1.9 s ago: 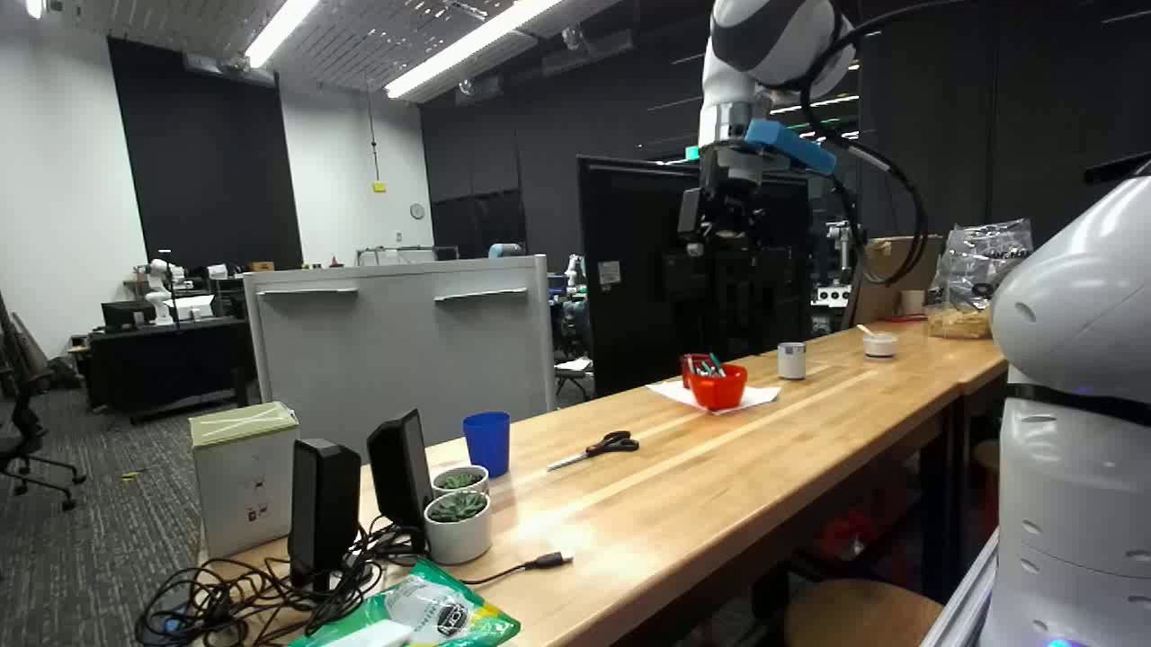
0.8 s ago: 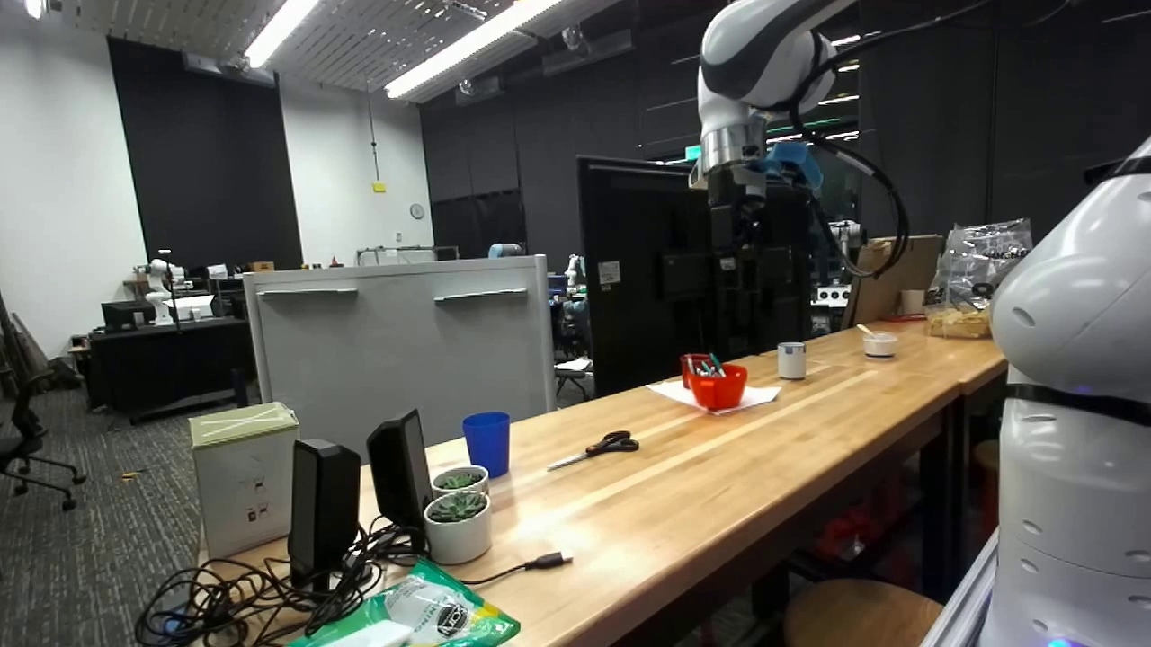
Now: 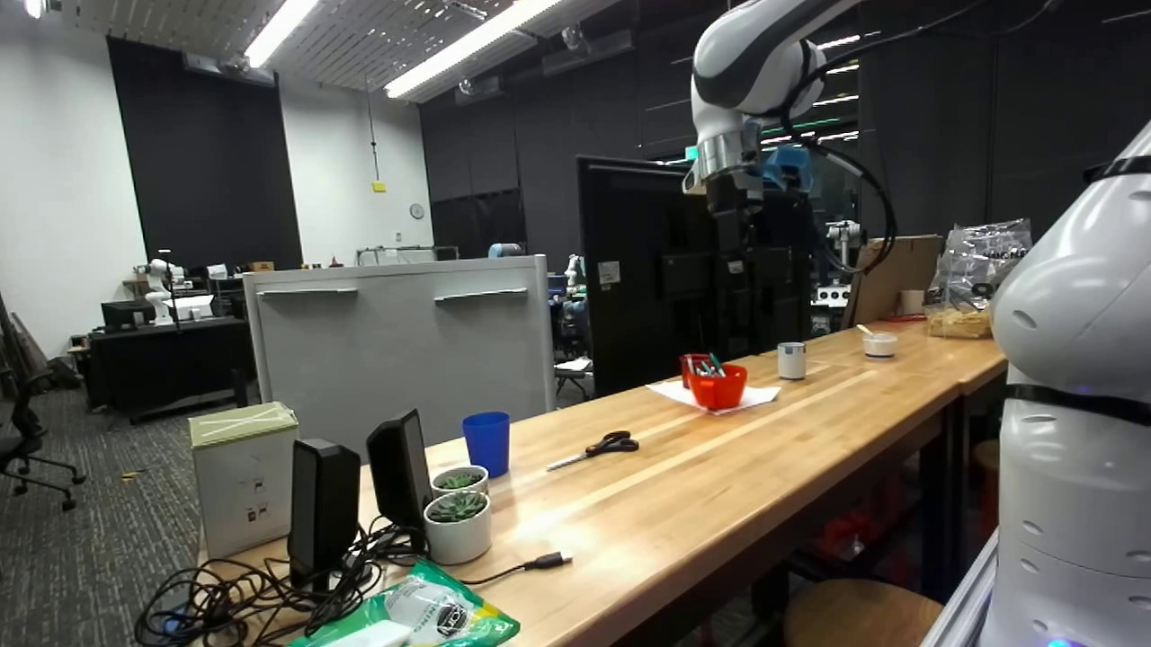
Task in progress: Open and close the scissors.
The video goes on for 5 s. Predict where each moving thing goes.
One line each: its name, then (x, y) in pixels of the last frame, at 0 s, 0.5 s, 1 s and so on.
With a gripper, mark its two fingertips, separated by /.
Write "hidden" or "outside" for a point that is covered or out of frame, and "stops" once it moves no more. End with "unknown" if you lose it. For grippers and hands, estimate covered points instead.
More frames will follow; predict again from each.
gripper: (749, 297)/(740, 294) (708, 302)/(711, 308) (696, 309)/(698, 314) (690, 308)/(694, 315) (656, 313)/(674, 319) (656, 316)/(675, 322) (631, 341)/(657, 352) (618, 389)/(649, 400) (618, 398)/(649, 408) (620, 405)/(652, 414) (619, 417)/(651, 426)

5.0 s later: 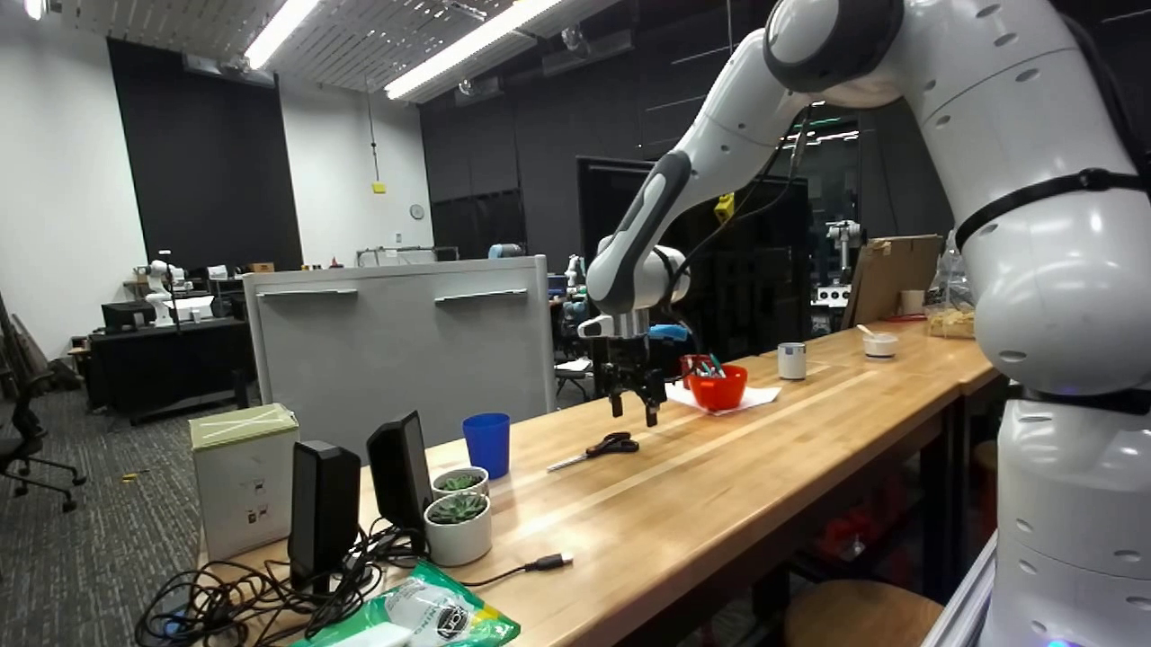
gripper: (619, 417)/(651, 426) (610, 424)/(642, 432) (612, 434)/(630, 439) (615, 435)/(629, 439) (616, 443)/(630, 446) (615, 443)/(627, 446) (615, 443)/(624, 445) (613, 443)/(630, 445) stops

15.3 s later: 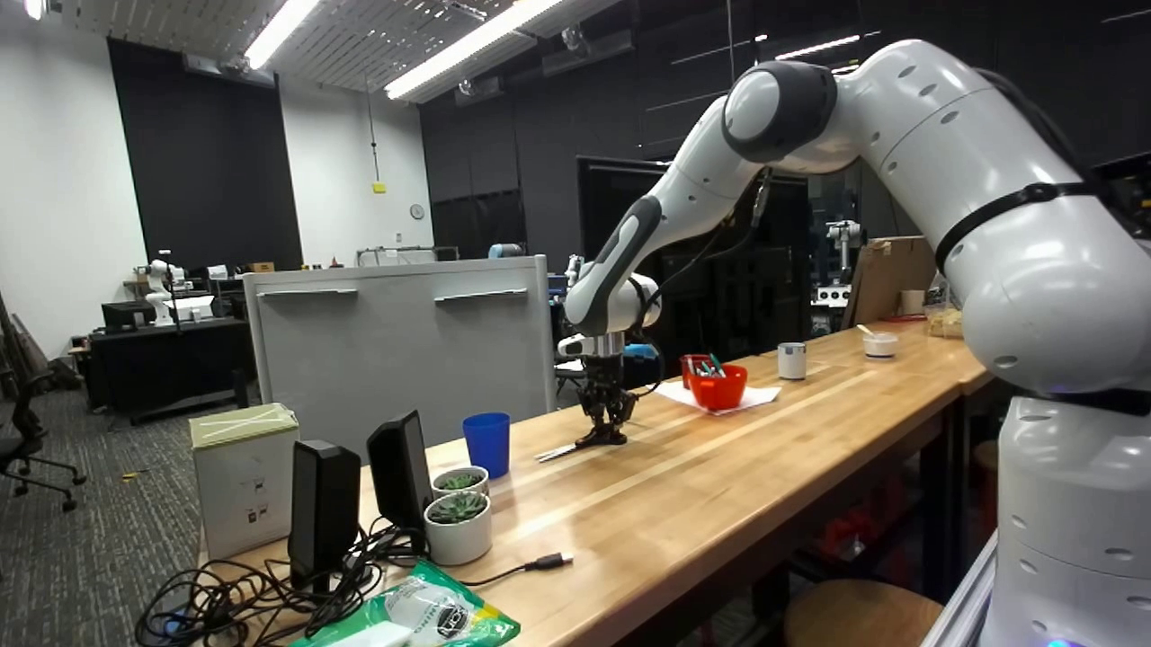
gripper: (601, 439)/(615, 442) (603, 439)/(613, 442) (603, 439)/(619, 443) (604, 440)/(637, 446) (604, 440)/(633, 445) (606, 440)/(619, 443) (608, 440)/(618, 443) (608, 441)/(636, 445) (608, 441)/(644, 446) (608, 440)/(630, 444) (610, 440)/(620, 443)

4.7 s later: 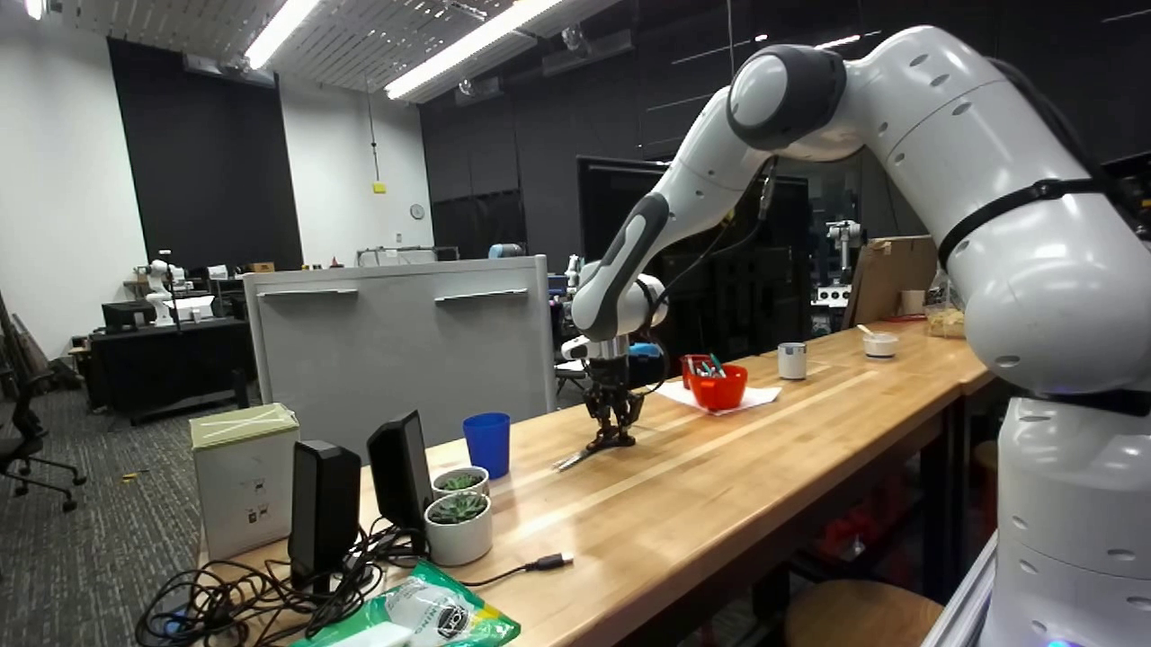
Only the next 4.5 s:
gripper: (609, 440)/(624, 443) (610, 440)/(620, 443) (610, 440)/(620, 443) (610, 440)/(627, 444) (611, 440)/(623, 443) (611, 440)/(623, 442) (613, 440)/(624, 442) (620, 437)/(632, 438) (620, 423)/(630, 424) (616, 407)/(623, 408)

